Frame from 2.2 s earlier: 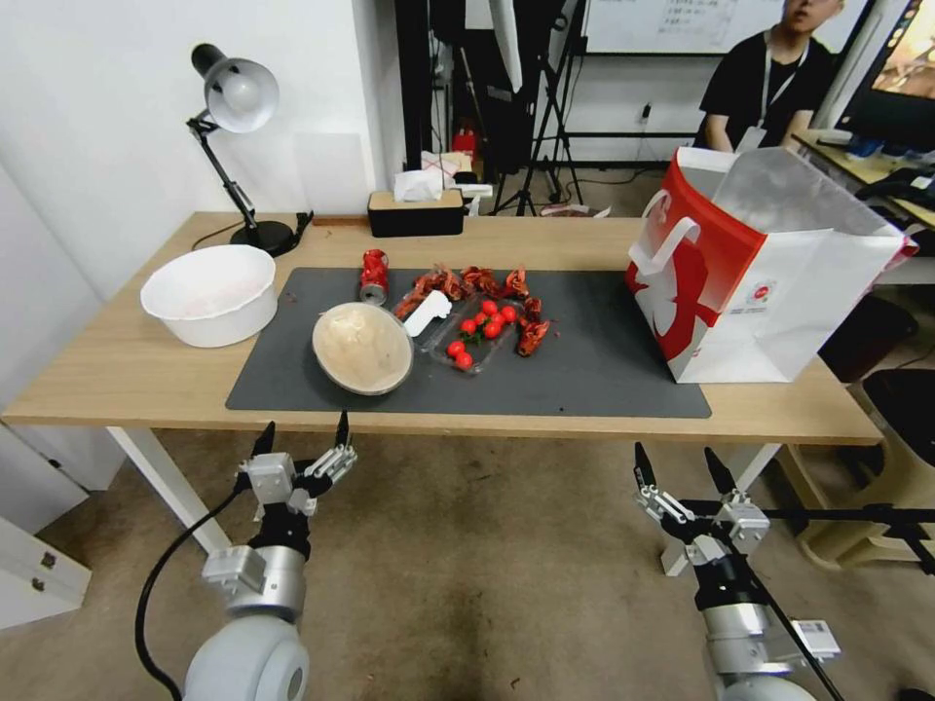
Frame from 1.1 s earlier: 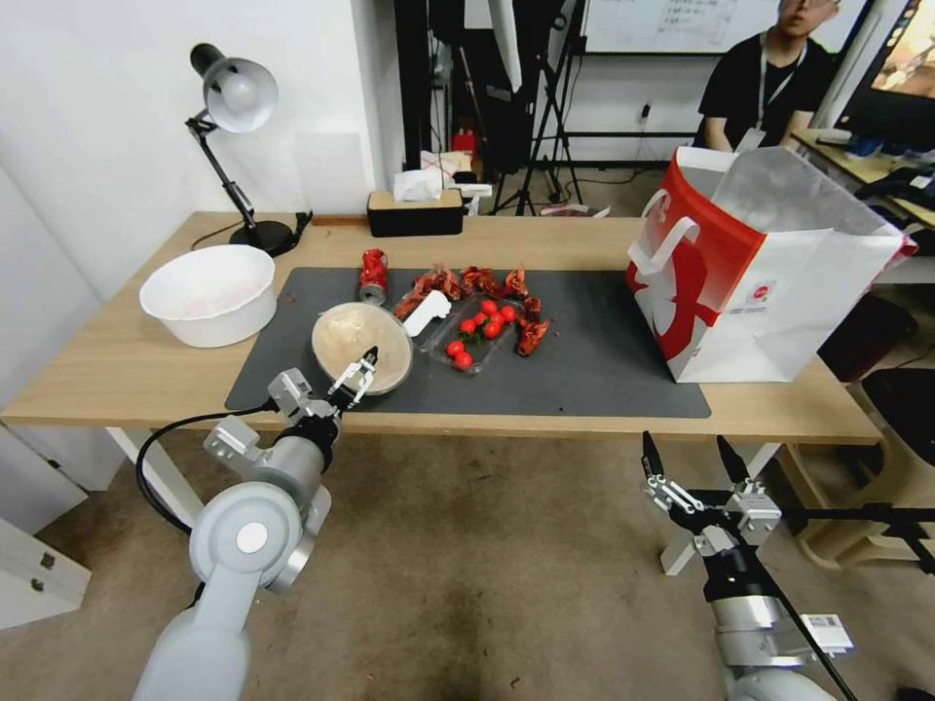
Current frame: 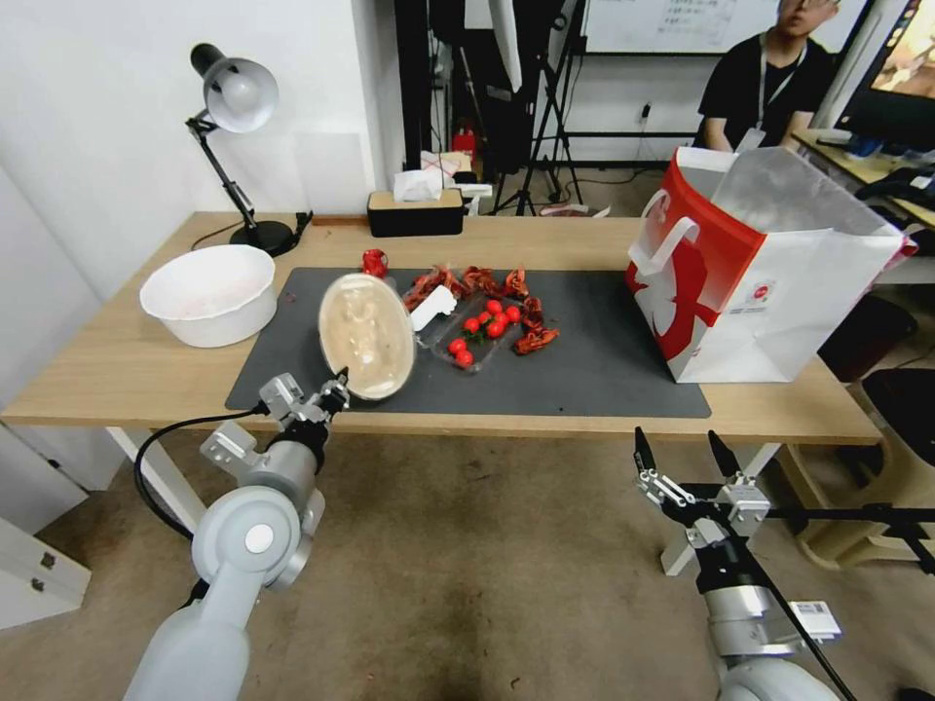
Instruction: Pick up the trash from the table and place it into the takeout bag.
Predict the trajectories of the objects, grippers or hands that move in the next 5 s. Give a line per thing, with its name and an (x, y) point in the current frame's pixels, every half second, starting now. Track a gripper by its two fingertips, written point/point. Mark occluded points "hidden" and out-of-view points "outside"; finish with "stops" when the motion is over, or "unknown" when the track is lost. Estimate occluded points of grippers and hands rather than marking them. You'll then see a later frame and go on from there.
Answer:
beige paper bowl: (367, 336) (352, 256) (392, 162) (466, 130) (600, 97) (739, 83) (800, 105) (815, 134) hidden hidden hidden
robot's left gripper: (346, 369)/(346, 369) (325, 288)/(326, 287) (359, 198)/(359, 198) (429, 166)/(429, 166) (546, 120)/(546, 120) (691, 105)/(691, 105) (724, 127)/(725, 127) (745, 143)/(745, 143) (729, 132)/(763, 164) (609, 151)/(679, 183) (445, 207)/(511, 215)

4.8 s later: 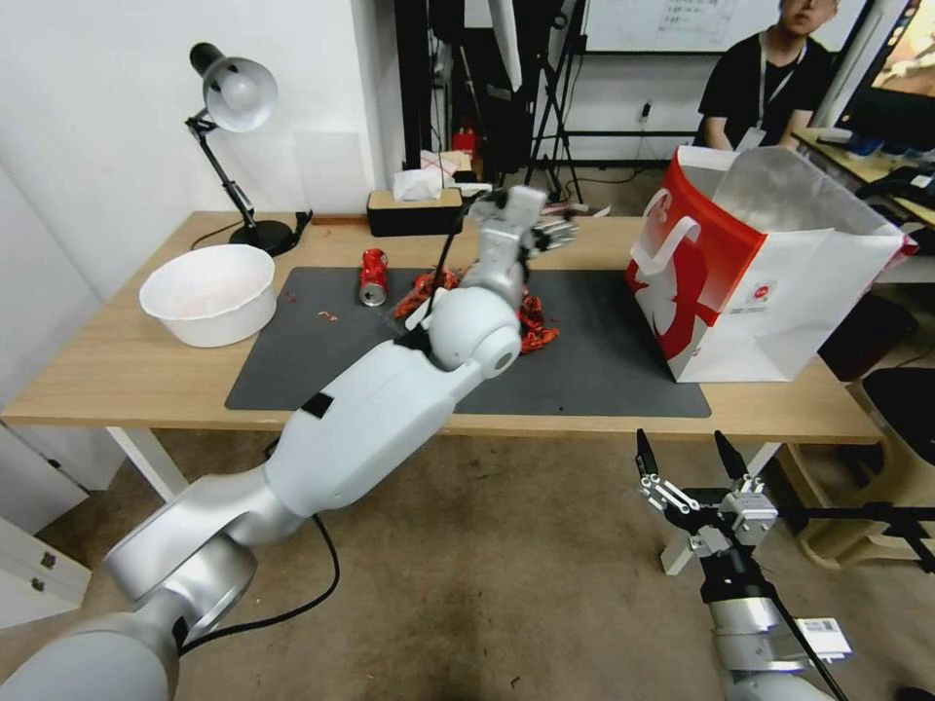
robot's left gripper: (487, 193)/(553, 206) (396, 248)/(459, 252) (330, 296)/(395, 293) (278, 348)/(346, 341) (264, 373)/(334, 362) (284, 384)/(351, 379) (292, 375)/(357, 370) (324, 329)/(386, 331) (341, 278)/(398, 280) (367, 265)/(419, 267) (362, 261)/(413, 263)
robot's right gripper: (718, 431)/(643, 429) (711, 432)/(637, 431) (707, 428)/(633, 429) (706, 425)/(632, 427) (701, 422)/(627, 425) (699, 424)/(626, 427) (701, 428)/(628, 430) (702, 429)/(629, 431) (705, 430)/(631, 432) (712, 432)/(637, 433) (716, 437)/(641, 437)

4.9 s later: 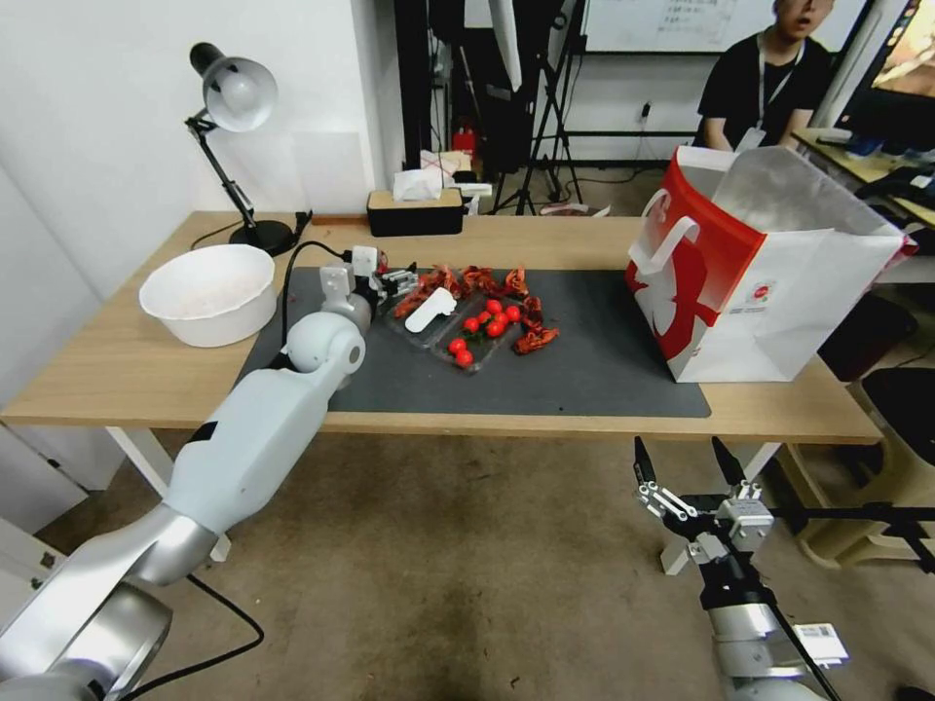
crushed red soda can: (374, 277) (374, 277) (374, 277) (368, 273) (442, 238) (515, 202) (603, 164) (676, 146) (738, 137) (765, 153) hidden
robot's left gripper: (363, 260)/(415, 262) (353, 278)/(403, 278) (350, 284)/(395, 282) (355, 291)/(381, 289) (374, 243)/(401, 244) (488, 203)/(508, 220) (593, 173)/(611, 197) (659, 147)/(679, 172) (686, 147)/(706, 174) (719, 145)/(731, 181) (712, 141)/(731, 203)
robot's right gripper: (716, 437)/(641, 437) (717, 437)/(642, 437) (716, 438)/(642, 438) (715, 437)/(640, 438) (710, 438)/(636, 438) (713, 438)/(638, 437) (723, 440)/(646, 439) (731, 441)/(654, 439) stops

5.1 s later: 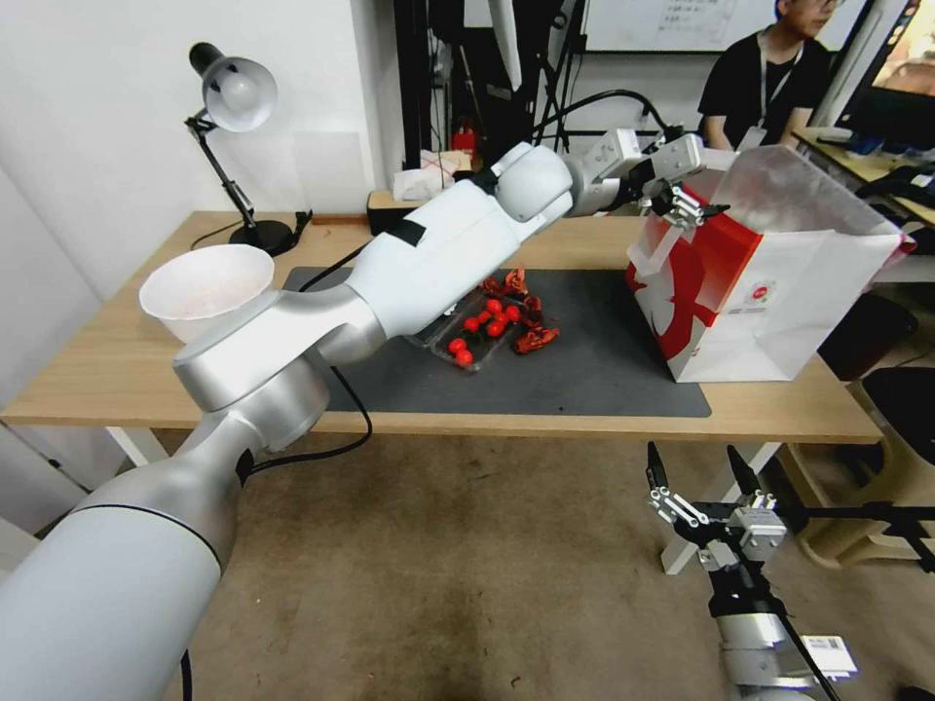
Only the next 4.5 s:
robot's left gripper: (707, 138)/(730, 204) (600, 132)/(652, 174) (492, 148)/(552, 170) (379, 215)/(440, 225) (315, 264)/(379, 269) (298, 316)/(363, 320) (280, 343)/(349, 344) (270, 402)/(339, 398) (277, 425)/(345, 421) (274, 431)/(342, 427)
robot's right gripper: (731, 445)/(654, 442) (728, 448)/(652, 444) (723, 451)/(648, 448) (721, 450)/(646, 447) (717, 444)/(641, 443) (718, 446)/(643, 444) (717, 443)/(642, 442) (704, 434)/(631, 434) stops

